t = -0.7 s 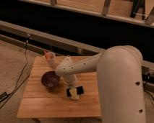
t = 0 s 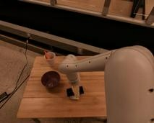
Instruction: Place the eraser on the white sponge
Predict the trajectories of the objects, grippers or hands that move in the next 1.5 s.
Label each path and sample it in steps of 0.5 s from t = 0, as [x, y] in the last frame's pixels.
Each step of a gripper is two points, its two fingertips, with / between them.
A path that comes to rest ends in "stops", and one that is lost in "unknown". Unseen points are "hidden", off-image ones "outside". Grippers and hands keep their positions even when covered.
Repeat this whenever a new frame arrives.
robot's right gripper: [78, 97]/[77, 83] [81, 93]/[81, 78] [83, 91]/[84, 75] [83, 91]/[83, 75]

